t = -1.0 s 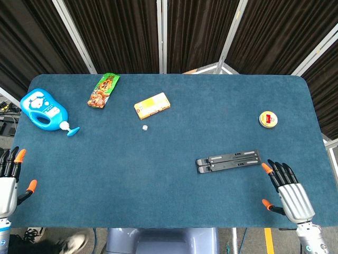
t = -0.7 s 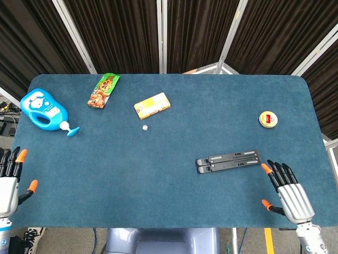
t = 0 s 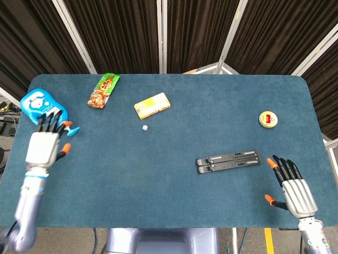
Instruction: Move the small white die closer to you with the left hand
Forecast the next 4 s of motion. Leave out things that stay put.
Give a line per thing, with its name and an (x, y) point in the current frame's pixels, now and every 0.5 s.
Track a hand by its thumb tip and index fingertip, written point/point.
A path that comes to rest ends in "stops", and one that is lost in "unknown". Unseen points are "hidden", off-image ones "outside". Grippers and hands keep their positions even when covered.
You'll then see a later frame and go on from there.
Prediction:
small white die: (145, 128) (145, 128) (145, 128) (145, 128) hidden hidden (153, 132) (144, 148) (147, 166)
left robot hand: (69, 144)/(71, 123) (116, 130)/(119, 113) (141, 129)/(145, 116) (143, 132)/(148, 119) (144, 131)/(147, 124) (143, 130)/(146, 124) (151, 134)/(155, 128) (138, 146)/(146, 134) (117, 153)/(127, 134)
right robot hand: (266, 196)/(268, 159) (276, 191)/(282, 155) (282, 189)/(290, 152) (281, 189)/(289, 152) (282, 189)/(291, 152) (282, 189)/(291, 152) (278, 192)/(286, 155) (277, 194)/(284, 156) (275, 196)/(281, 159)

